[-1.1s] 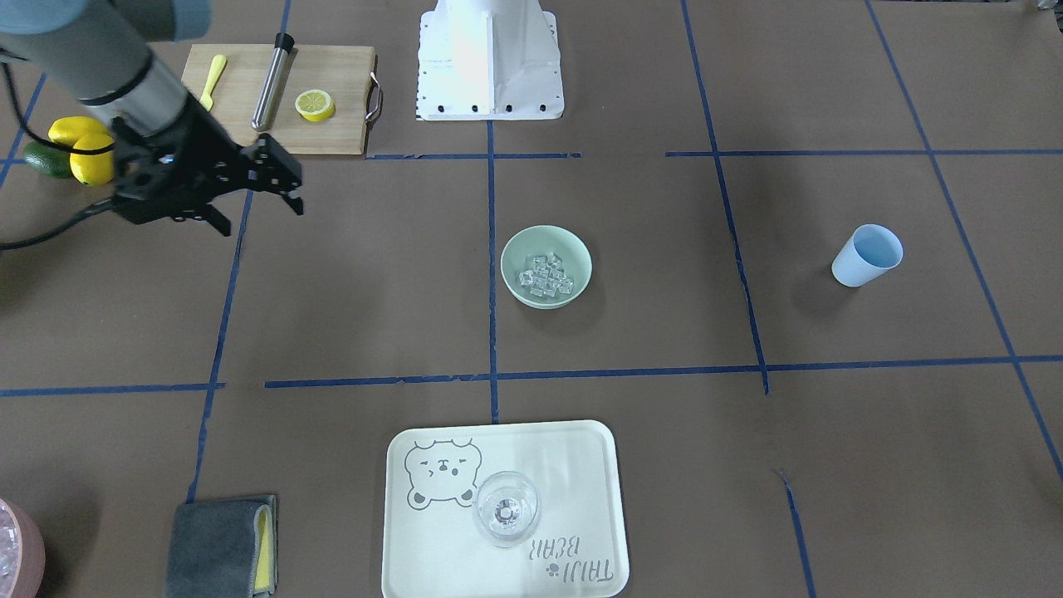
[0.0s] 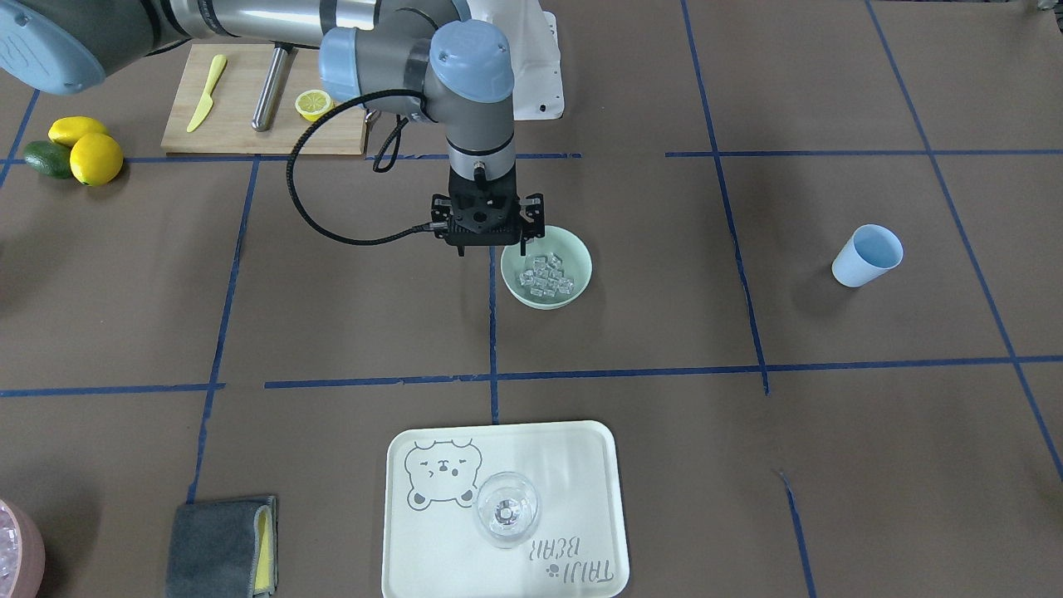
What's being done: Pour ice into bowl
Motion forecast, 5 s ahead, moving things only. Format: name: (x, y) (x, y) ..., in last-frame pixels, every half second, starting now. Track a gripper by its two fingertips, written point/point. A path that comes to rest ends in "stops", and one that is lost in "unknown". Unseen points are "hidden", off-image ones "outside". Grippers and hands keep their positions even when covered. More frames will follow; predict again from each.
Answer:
green bowl with ice: (546, 267) (546, 267) (546, 267) (545, 268) (512, 267) (438, 261) (365, 256) (261, 258) (156, 261) (101, 265) (104, 270)
robot's right gripper: (518, 253)/(463, 254) (522, 269)/(470, 268) (514, 271)/(483, 271) (500, 272)/(495, 272) (500, 270)/(497, 271) (464, 253)/(461, 253) (327, 262)/(324, 263) (130, 280)/(127, 281) (60, 265)/(58, 265) (50, 283)/(48, 284) (61, 287)/(58, 288)

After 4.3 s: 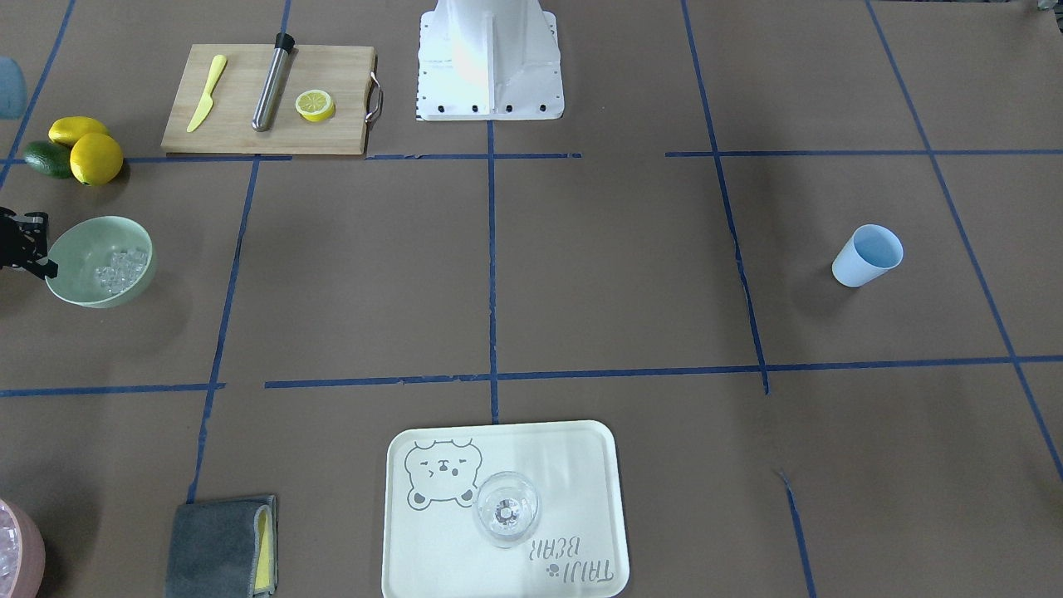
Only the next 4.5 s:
robot's right gripper: (53, 272)/(50, 273) (53, 287)/(51, 287) (76, 283)/(51, 292) (48, 278)/outside outside outside outside outside outside outside

